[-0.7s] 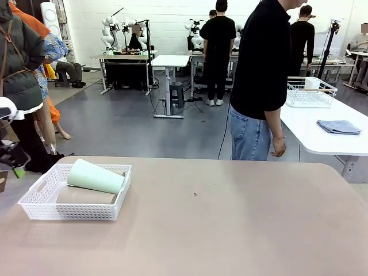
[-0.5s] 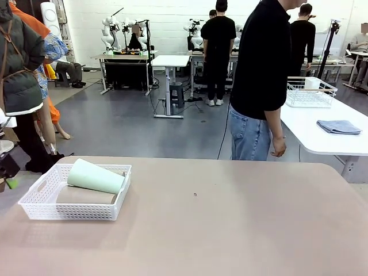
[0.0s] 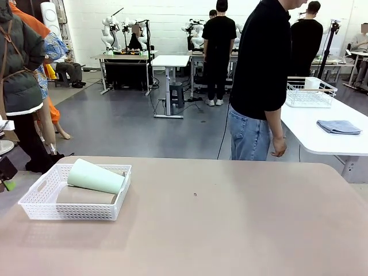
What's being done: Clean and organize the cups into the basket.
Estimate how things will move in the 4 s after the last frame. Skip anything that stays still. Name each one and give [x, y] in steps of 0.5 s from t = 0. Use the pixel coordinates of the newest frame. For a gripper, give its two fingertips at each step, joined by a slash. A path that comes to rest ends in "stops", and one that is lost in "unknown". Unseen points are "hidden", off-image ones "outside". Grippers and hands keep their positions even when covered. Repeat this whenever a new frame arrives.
robot's left gripper: [7, 188]/outside [8, 183]/outside outside outside outside stops

